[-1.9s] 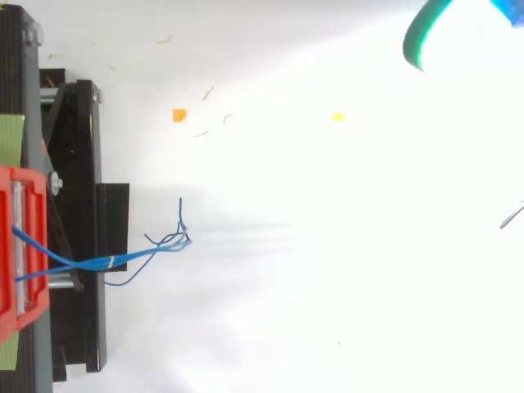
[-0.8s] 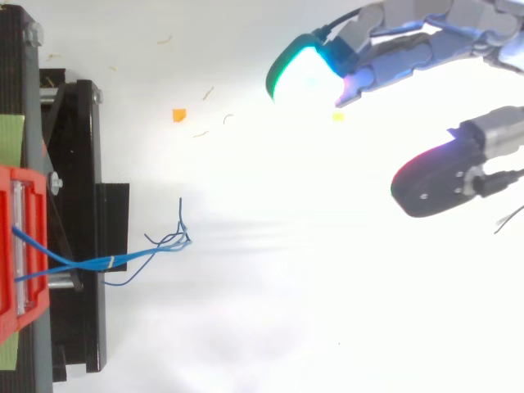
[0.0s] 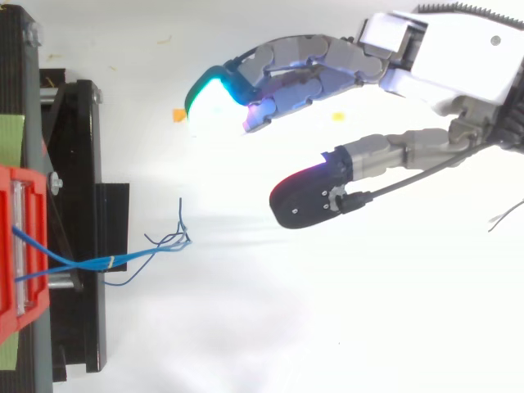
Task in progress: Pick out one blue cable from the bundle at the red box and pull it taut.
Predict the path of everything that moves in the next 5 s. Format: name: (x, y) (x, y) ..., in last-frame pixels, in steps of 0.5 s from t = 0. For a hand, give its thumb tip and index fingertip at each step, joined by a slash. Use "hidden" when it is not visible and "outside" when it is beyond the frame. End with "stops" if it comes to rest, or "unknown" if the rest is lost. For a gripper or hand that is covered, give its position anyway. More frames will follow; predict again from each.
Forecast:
single blue cable: (115, 257) (115, 257) (115, 257) (115, 258) (116, 267) (119, 279) (122, 277) (126, 275) (130, 267) (130, 257) (131, 250)
tied pair of blue cables: (113, 261) (113, 261) (113, 261) (113, 262) (114, 271) (117, 283) (120, 281) (123, 279) (126, 272) (128, 261) (130, 254)
robot hand: (272, 203)/(201, 131) (224, 218)/(162, 145) (166, 245)/(106, 175) (160, 294)/(93, 230) (159, 342)/(86, 286) (160, 353)/(96, 312) (151, 337)/(103, 311) (143, 322)/(110, 311) (137, 309)/(114, 307) (137, 293)/(114, 296) (135, 264)/(122, 287)

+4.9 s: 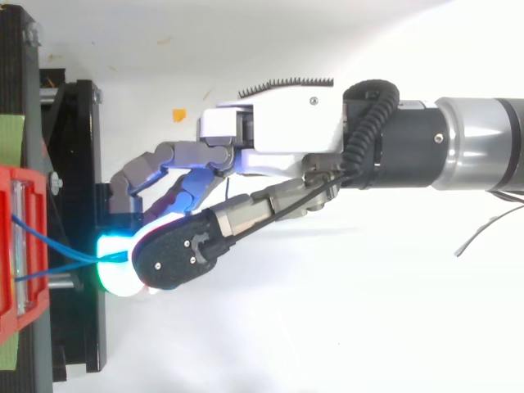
single blue cable: (131, 252) (132, 243) (133, 236) (138, 238) (141, 235) (143, 232) (144, 232) (145, 232) (146, 231) (146, 226) (145, 221)
tied pair of blue cables: (129, 256) (132, 247) (133, 241) (138, 242) (142, 239) (145, 236) stops
robot hand: (133, 264)/(121, 289) (141, 260)/(124, 278) (147, 257)/(127, 269) (148, 268)/(133, 272) (157, 275)/(142, 271) (169, 282)/(147, 268) (162, 269)/(148, 266) (147, 250)/(150, 264) (149, 256)/(152, 264) (156, 262)/(154, 263) (162, 267)/(157, 263)

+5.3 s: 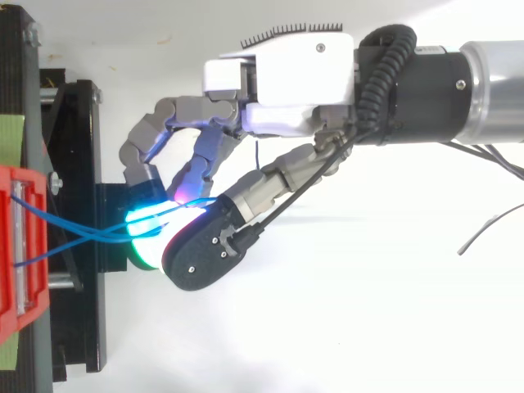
tied pair of blue cables: (147, 235) (146, 234) (145, 234) (148, 243) (149, 252) (144, 261) (128, 279) (109, 315) (104, 324) stops
robot hand: (165, 271)/(158, 262) (157, 246)/(158, 259) (151, 230)/(159, 257) (154, 244)/(159, 258) (159, 256)/(160, 258) (174, 272)/(162, 256) (179, 271)/(159, 256) (154, 231)/(151, 260) (143, 213)/(150, 262) (135, 200)/(152, 262) (127, 188)/(153, 263)

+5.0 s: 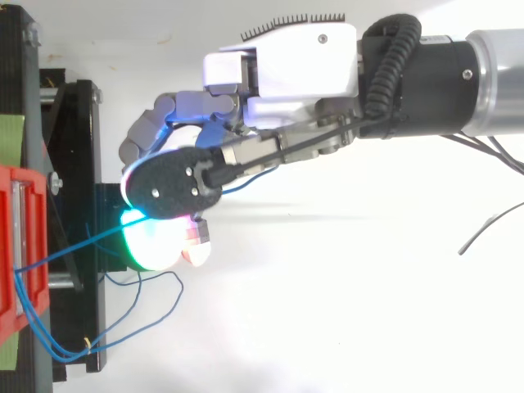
robot hand: (127, 188)/(153, 263) (134, 204)/(153, 262) (142, 220)/(154, 261) (148, 232)/(154, 259) (154, 242)/(155, 257) (151, 237)/(153, 256) (134, 210)/(149, 254) (141, 222)/(148, 248) (147, 236)/(145, 252) (149, 245)/(144, 255) (151, 252)/(145, 254)

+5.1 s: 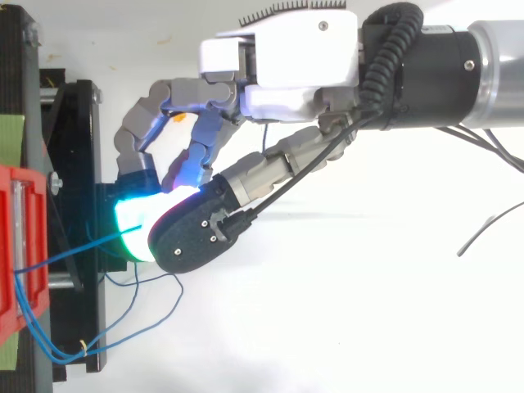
single blue cable: (150, 223) (154, 227) (165, 237) (164, 231) (162, 226) (159, 226) stops
robot hand: (151, 253)/(146, 254) (160, 257)/(154, 255) (182, 267)/(174, 260) (185, 261)/(175, 254) (187, 255)/(175, 249) (195, 252)/(181, 247) (198, 251)/(181, 247) (196, 251)/(177, 246) stops

